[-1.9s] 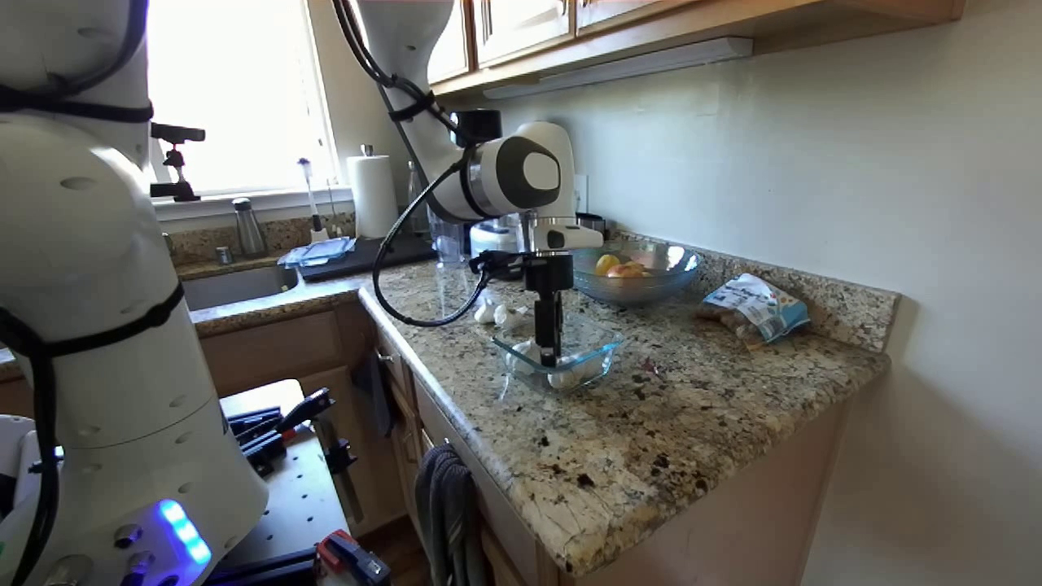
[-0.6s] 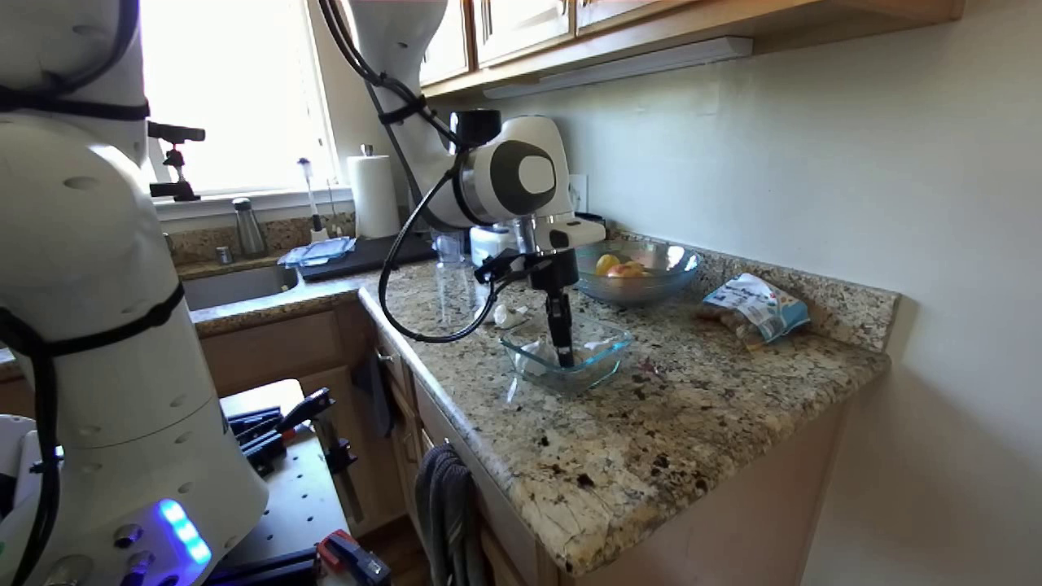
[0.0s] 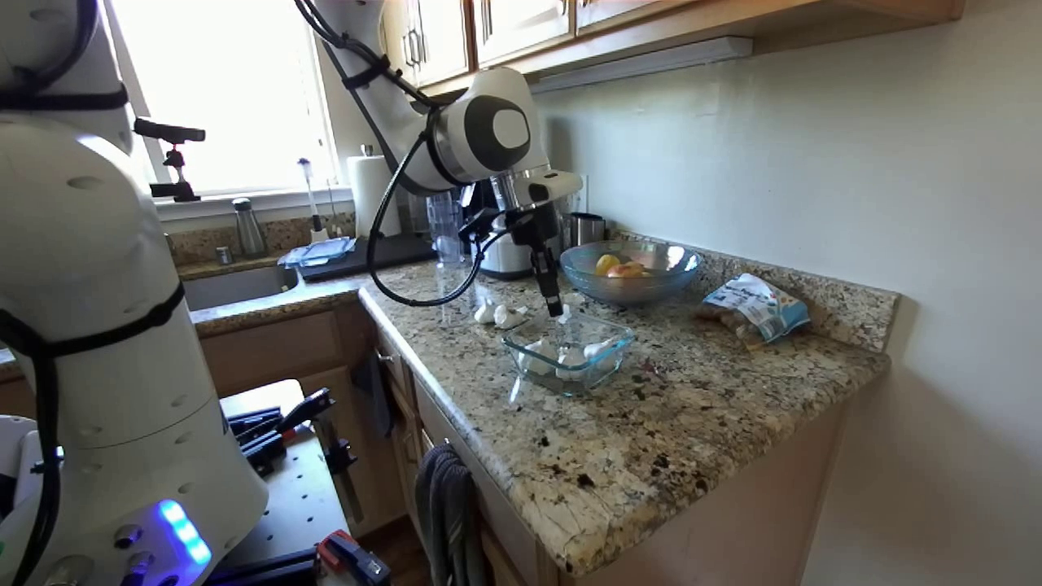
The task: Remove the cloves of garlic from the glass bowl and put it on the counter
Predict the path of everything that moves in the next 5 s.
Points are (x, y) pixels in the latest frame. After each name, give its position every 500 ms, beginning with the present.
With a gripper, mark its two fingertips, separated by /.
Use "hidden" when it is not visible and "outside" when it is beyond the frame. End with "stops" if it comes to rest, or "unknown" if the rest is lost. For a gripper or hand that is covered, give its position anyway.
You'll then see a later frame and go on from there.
small white garlic: (563, 317) (560, 334) (559, 345) (560, 347) (561, 348) (561, 349) (562, 350) (562, 351) (562, 352) (567, 346) (571, 316)
white garlic bulb: (570, 363) (571, 363) (571, 363) (572, 363) (572, 362) (573, 360) (572, 357) (569, 353) (567, 348) (562, 342) (563, 340)
gripper: (557, 314)/(557, 313) (555, 305)/(554, 301) (557, 331)/(555, 318) (559, 351)/(558, 332) (561, 359)/(561, 339) (564, 364)/(563, 342) (564, 366)/(561, 344) (569, 375)/(563, 355) (574, 378)/(568, 361) (582, 371)/(577, 357) (588, 326)/(582, 314)

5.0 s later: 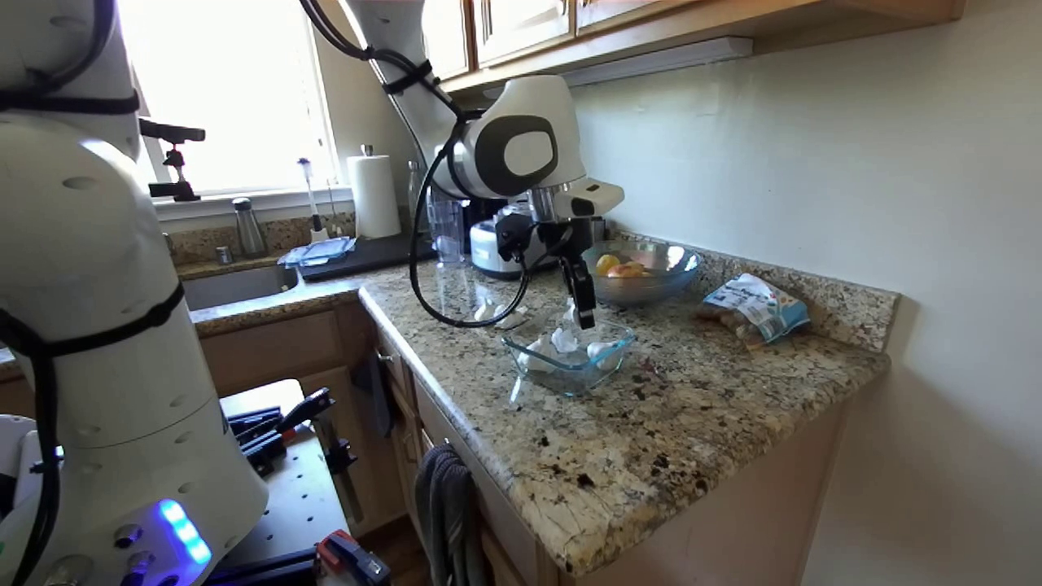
small white garlic: (571, 316) (549, 283) (524, 274) (509, 282) (507, 298) stops
gripper: (588, 326)/(582, 314) (563, 282)/(554, 273) (532, 269)/(523, 261) (521, 291)/(511, 283) (521, 298)/(509, 289) (531, 288)/(511, 274) (555, 285)/(537, 272) (585, 312)/(574, 298) (592, 350)/(586, 334) (591, 364)/(586, 345) (597, 363)/(588, 342)

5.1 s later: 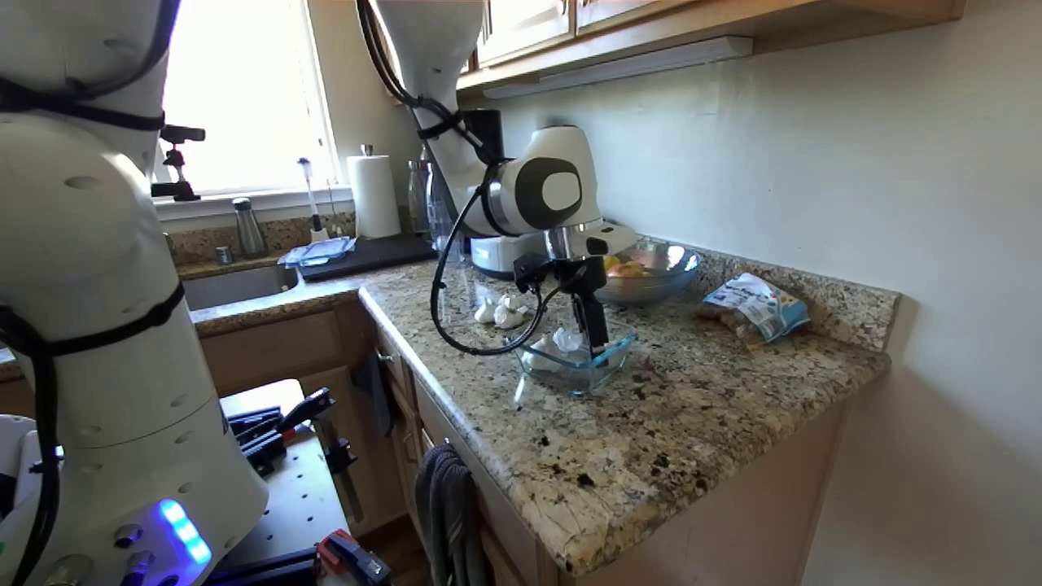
gripper: (599, 363)/(588, 342) (611, 364)/(596, 349) (613, 365)/(606, 359) (610, 363)/(608, 361) (581, 359)/(577, 356) (583, 326)/(573, 318) (591, 319)/(572, 305) (585, 335)/(564, 319) (601, 347)/(578, 332) (612, 354)/(588, 338) (610, 360)/(588, 345)

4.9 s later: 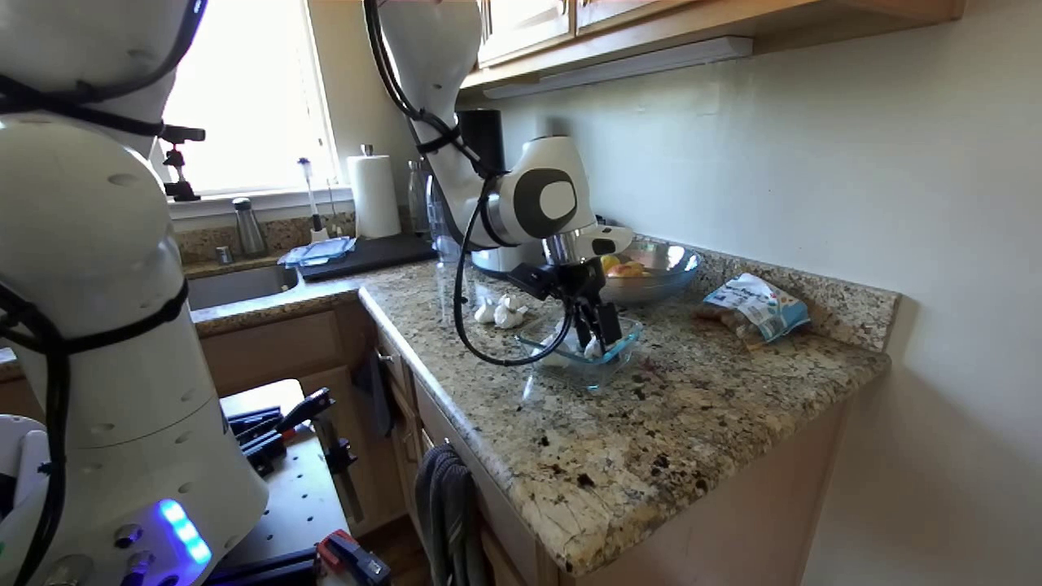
white garlic bulb: (573, 337) (576, 335) (578, 336) (578, 328) (562, 302) (529, 273) (496, 257) (474, 281) (473, 305) stops
white garlic bulb: (594, 347) (596, 347) (596, 346) (596, 335) (578, 307) (544, 277) (510, 260) (486, 281) (485, 301) stops
gripper: (610, 359)/(586, 345) (614, 359)/(598, 349) (616, 359)/(601, 351) (616, 350)/(602, 343) (599, 317)/(586, 312) (573, 270)/(560, 267) (525, 266)/(513, 262) (497, 288)/(483, 283) (501, 298)/(483, 291) (513, 291)/(485, 281) (532, 278)/(506, 270)

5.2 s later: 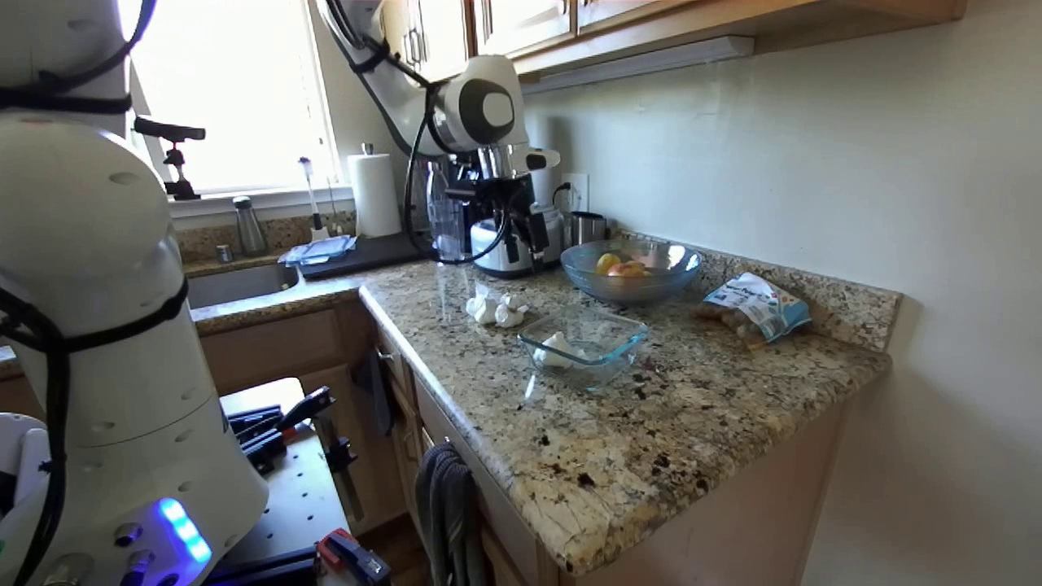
gripper: (537, 270)/(514, 262) (555, 281)/(541, 272) (581, 309)/(564, 303) (583, 330)/(557, 325) (583, 338)/(552, 330) (583, 350)/(547, 340) (588, 352)/(550, 341) (593, 354)/(555, 344) (606, 353)/(567, 346) (593, 355)/(556, 347) (588, 358)/(551, 343)

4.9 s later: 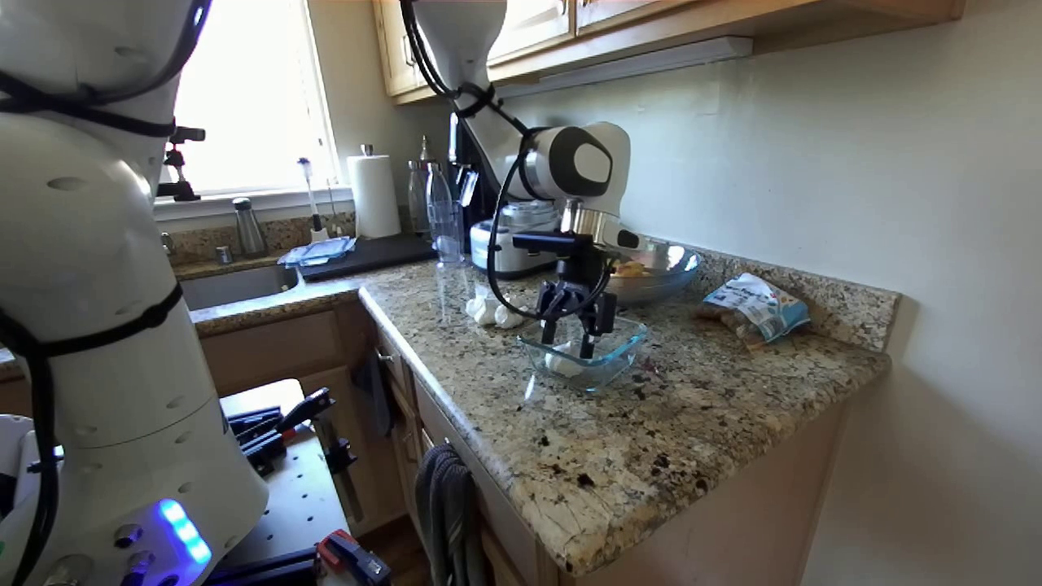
large white garlic bulb: (565, 361) (565, 361) (565, 360) (563, 358) (565, 351) (559, 300) (538, 276) (510, 284) (496, 297) (504, 303) (508, 306)
gripper: (585, 357)/(549, 344) (592, 363)/(558, 347) (581, 367)/(549, 351) (575, 370)/(550, 357) (578, 366)/(554, 354) (579, 313)/(555, 304) (550, 268)/(529, 262) (514, 280)/(495, 273) (509, 297)/(489, 291) (517, 286)/(489, 278) (519, 269)/(494, 261)

